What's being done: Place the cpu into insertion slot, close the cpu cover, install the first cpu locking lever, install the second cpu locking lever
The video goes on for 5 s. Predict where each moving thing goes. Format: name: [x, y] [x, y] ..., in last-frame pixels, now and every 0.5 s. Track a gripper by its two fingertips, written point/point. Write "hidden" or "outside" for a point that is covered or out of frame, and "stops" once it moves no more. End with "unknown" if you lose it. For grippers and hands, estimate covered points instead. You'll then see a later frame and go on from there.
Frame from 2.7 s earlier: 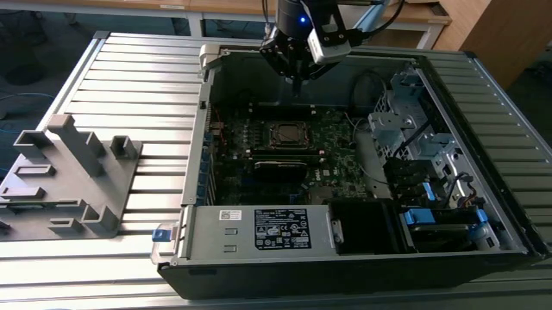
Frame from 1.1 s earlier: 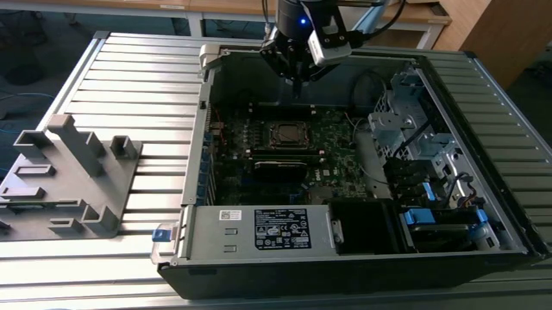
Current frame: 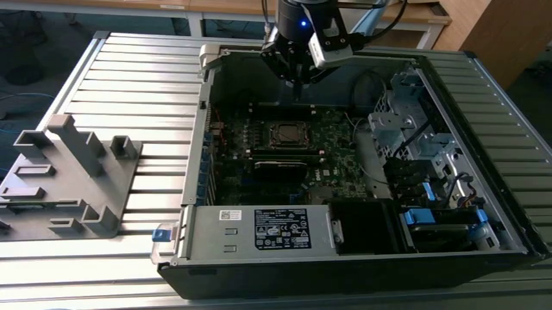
gripper: [296, 98]/[296, 98] [297, 100]/[296, 100] [296, 104]/[296, 104] [296, 106]/[296, 106] [296, 107]/[296, 107] [295, 110]/[295, 110] stops

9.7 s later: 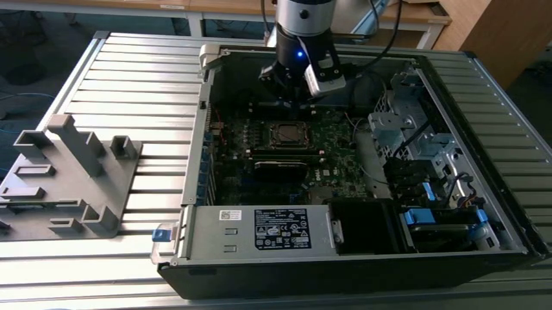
gripper: [294, 117]/[294, 117] [294, 119]/[293, 119] [294, 120]/[293, 120] [293, 123]/[293, 123] [292, 126]/[292, 126] [291, 129]/[291, 129] stops

